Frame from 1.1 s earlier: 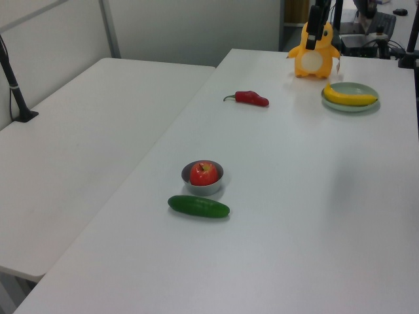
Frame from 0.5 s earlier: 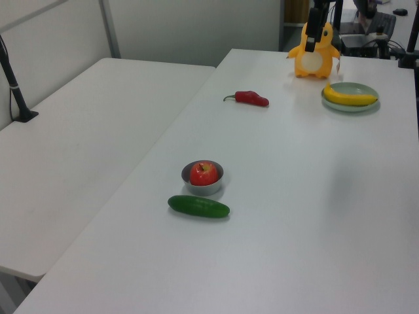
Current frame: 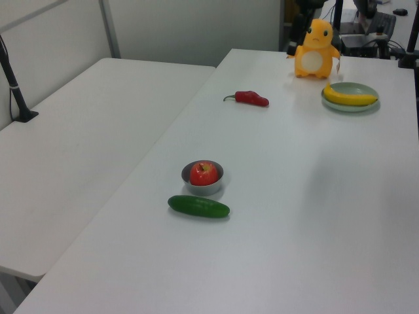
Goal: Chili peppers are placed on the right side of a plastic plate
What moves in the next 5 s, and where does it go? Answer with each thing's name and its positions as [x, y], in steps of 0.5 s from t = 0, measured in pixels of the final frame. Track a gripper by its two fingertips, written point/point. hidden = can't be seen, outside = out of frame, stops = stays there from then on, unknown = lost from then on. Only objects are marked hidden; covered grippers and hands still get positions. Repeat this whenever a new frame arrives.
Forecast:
red chili pepper: [249, 98] [249, 98] [249, 98] [249, 98] [249, 98] [250, 98] [251, 94] [255, 75] [271, 60] [310, 45] [350, 46]
gripper: [297, 45]/[289, 54] [271, 49]/[259, 58] [256, 60]/[242, 69] [261, 72]/[248, 82] [260, 83]/[247, 93] [257, 90]/[247, 99] [254, 93]/[249, 98] [256, 73]/[251, 77] [273, 57]/[268, 61] [310, 41]/[309, 46] [353, 41]/[353, 46]

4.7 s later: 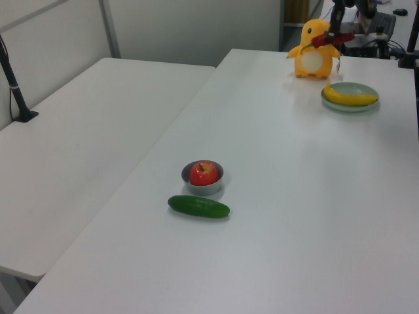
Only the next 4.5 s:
red chili pepper: [331, 41] [365, 51] [367, 59] [360, 68] [355, 78] [355, 81] stops
gripper: [331, 36]/[330, 41] [367, 47]/[367, 51] [375, 54]/[375, 58] [360, 64]/[360, 68] [355, 72]/[354, 76] [355, 65]/[353, 75] [346, 42]/[343, 50] [344, 11]/[340, 15] outside [331, 20]/[324, 23]

